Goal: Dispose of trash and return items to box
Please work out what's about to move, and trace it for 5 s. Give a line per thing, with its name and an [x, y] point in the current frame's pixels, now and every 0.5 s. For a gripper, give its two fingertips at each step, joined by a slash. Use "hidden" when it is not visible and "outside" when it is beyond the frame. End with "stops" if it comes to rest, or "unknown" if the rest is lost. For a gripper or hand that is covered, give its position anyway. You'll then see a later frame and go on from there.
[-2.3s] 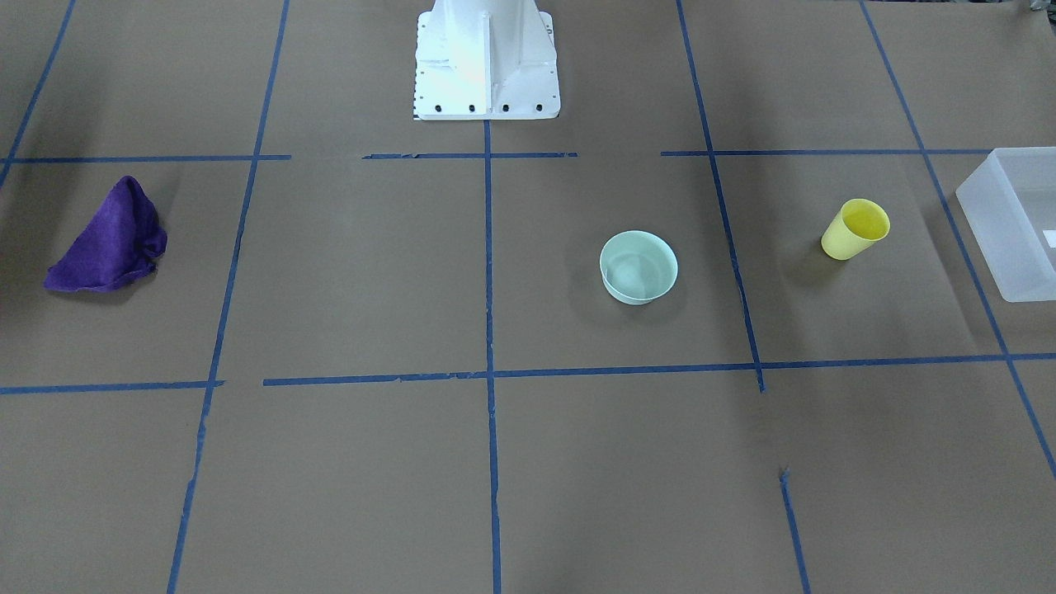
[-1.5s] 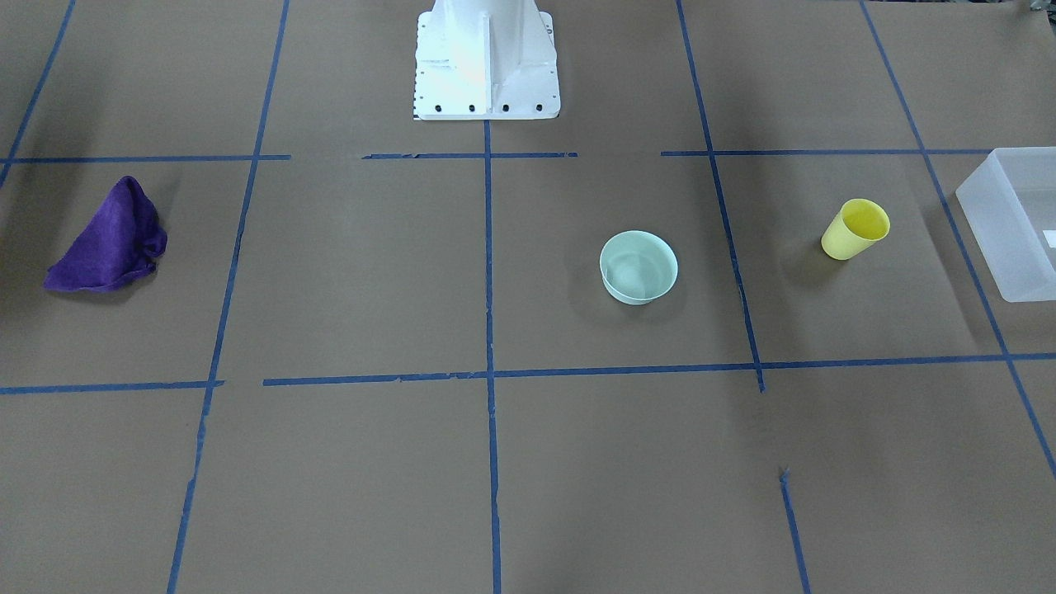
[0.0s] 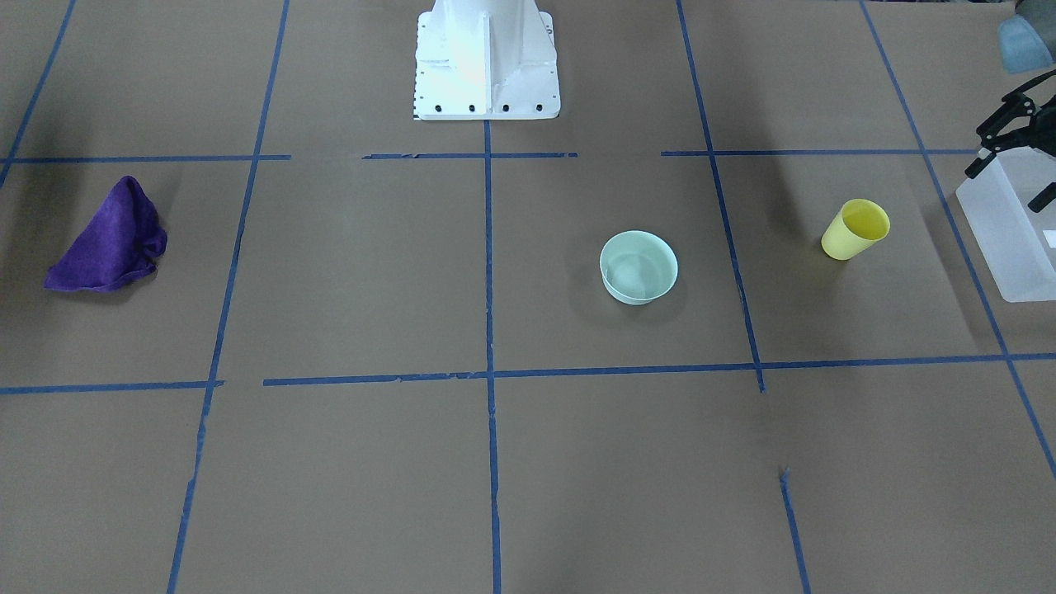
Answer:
yellow cup: [855, 229] [855, 229] [855, 229] [859, 225] [876, 212] [902, 197] [986, 185] [1050, 176] [1048, 172] [1043, 172] [1032, 178]
right gripper: [970, 173]/[1033, 208] [908, 216]/[952, 228] [889, 223]/[920, 231] [884, 222]/[905, 229] [907, 209]/[920, 215] [938, 195]/[945, 200] outside outside outside outside outside

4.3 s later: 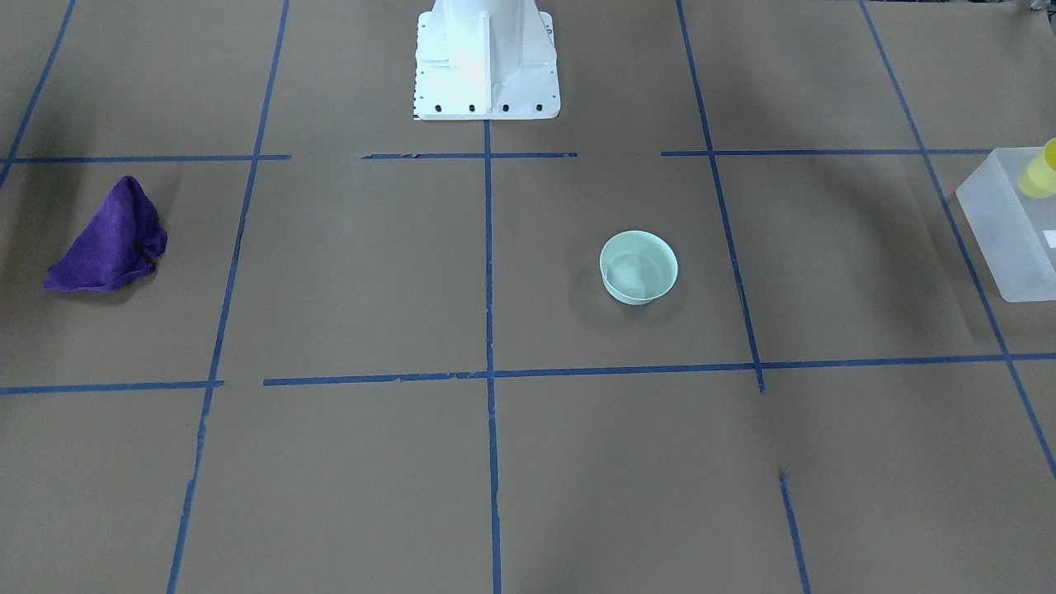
yellow cup: [1046, 170] [1035, 176] [1024, 182] stops
left gripper: outside outside outside outside outside outside outside [69, 214]/[130, 194] [92, 212]/[110, 208] [41, 220]/[50, 216] outside

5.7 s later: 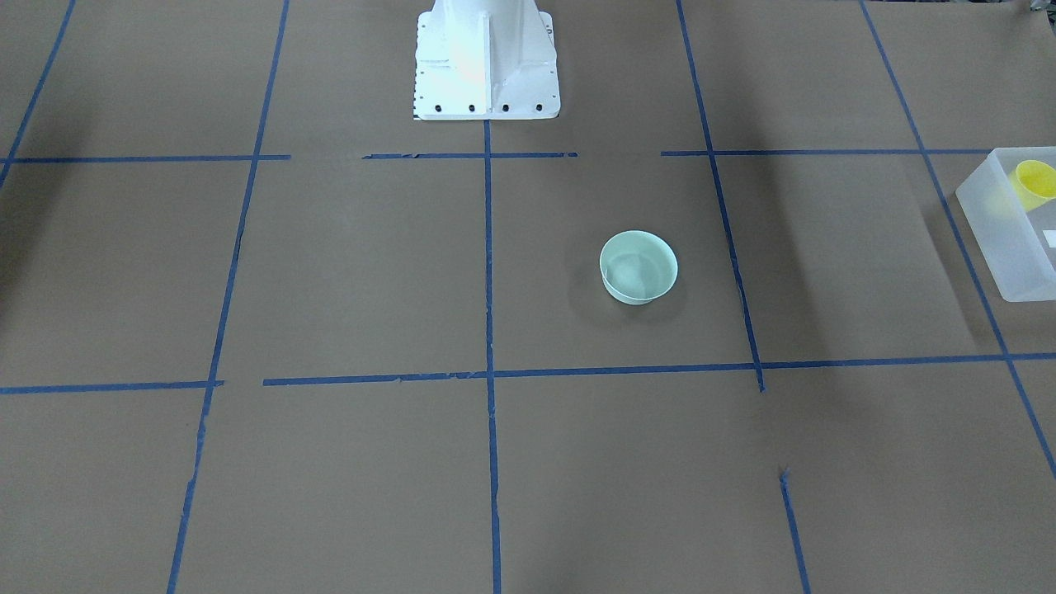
pale green bowl: [639, 267] [639, 267] [639, 267] [639, 267] [639, 267] [646, 260] [666, 240] [676, 229] hidden hidden hidden
right gripper: outside outside [866, 226]/[924, 236] [795, 236]/[842, 241] [708, 248]/[744, 247] [666, 250]/[690, 246] [696, 234]/[710, 233] [711, 226]/[719, 226] outside outside outside

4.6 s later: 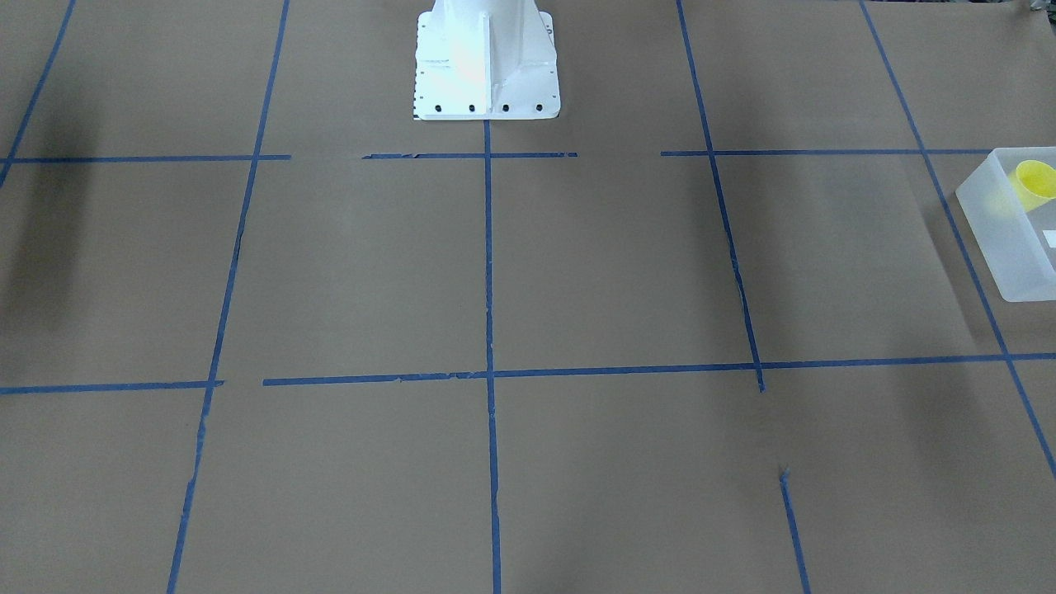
pale green bowl: hidden hidden [1051, 218] [1053, 231] [1054, 244] stops

